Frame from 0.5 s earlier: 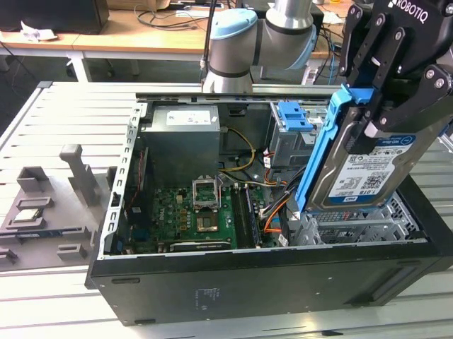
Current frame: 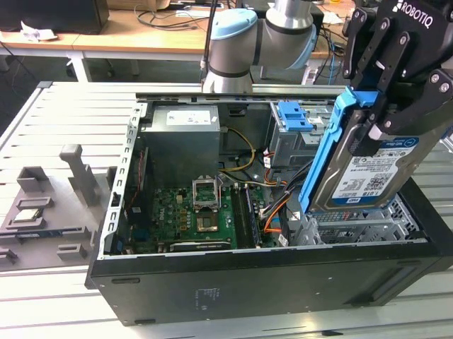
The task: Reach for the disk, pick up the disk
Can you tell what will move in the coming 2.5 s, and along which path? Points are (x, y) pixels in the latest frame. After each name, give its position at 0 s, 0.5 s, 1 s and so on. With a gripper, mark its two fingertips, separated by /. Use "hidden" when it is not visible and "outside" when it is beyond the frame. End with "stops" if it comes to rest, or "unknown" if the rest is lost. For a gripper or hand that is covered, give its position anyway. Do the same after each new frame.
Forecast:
hard drive in blue caddy: (377, 155) (379, 159) (382, 163) stops
gripper: (348, 135)/(359, 154) (352, 142)/(363, 161) (355, 146)/(367, 165) (358, 146)/(370, 165) (359, 147)/(370, 165) (358, 151)/(369, 168)

